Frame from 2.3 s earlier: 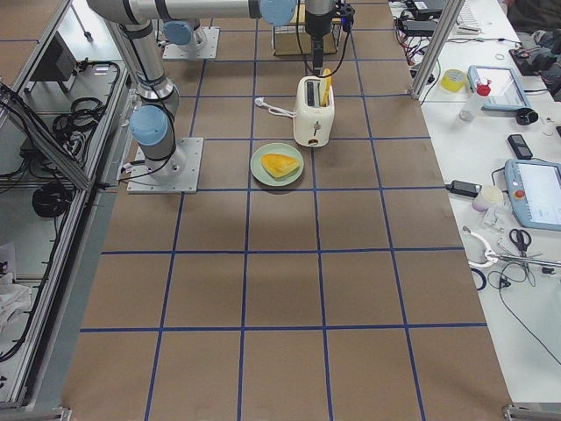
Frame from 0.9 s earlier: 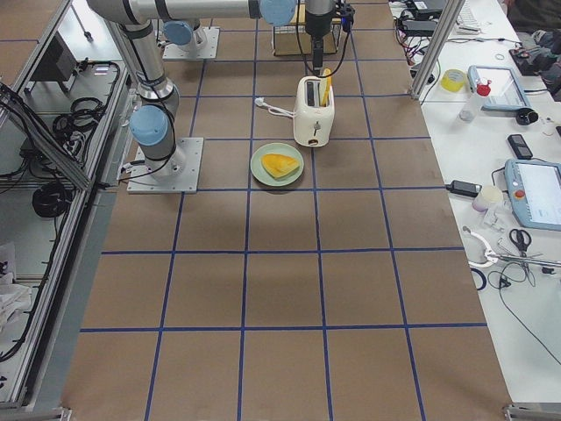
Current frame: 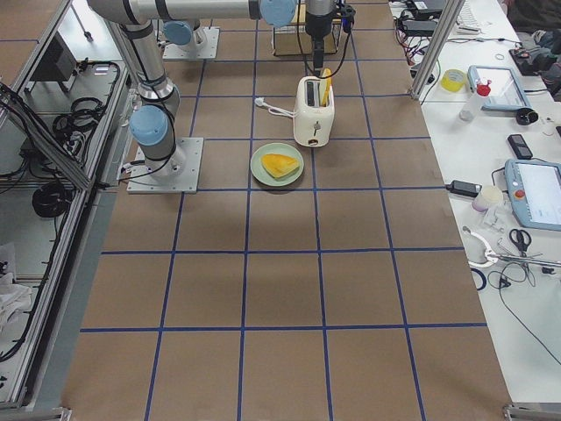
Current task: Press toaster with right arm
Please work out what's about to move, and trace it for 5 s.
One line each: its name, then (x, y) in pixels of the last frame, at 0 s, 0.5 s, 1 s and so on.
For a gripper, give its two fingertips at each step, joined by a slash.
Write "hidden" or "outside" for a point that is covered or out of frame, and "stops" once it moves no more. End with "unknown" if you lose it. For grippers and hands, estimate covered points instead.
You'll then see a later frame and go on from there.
black gripper: (317, 75)/(319, 75) (324, 88)/(326, 88) (330, 103)/(332, 103) (333, 116)/(335, 116) (329, 128)/(332, 128) (325, 131)/(328, 131) (323, 132)/(326, 132) (321, 133)/(323, 133) (318, 130)/(321, 130) stops

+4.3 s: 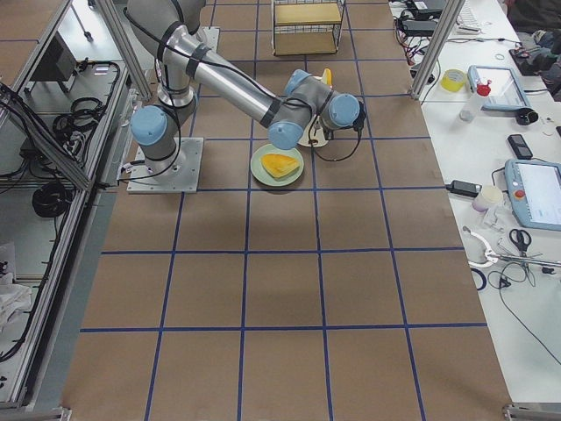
black gripper: (317, 129)/(320, 129) (316, 131)/(319, 131) (315, 133)/(318, 133) (314, 135)/(316, 135) (312, 138)/(315, 138) (314, 138)/(316, 138) (316, 137)/(319, 137) (314, 120)/(316, 120) (311, 102)/(313, 102) (312, 86)/(314, 86) (315, 75)/(316, 75)

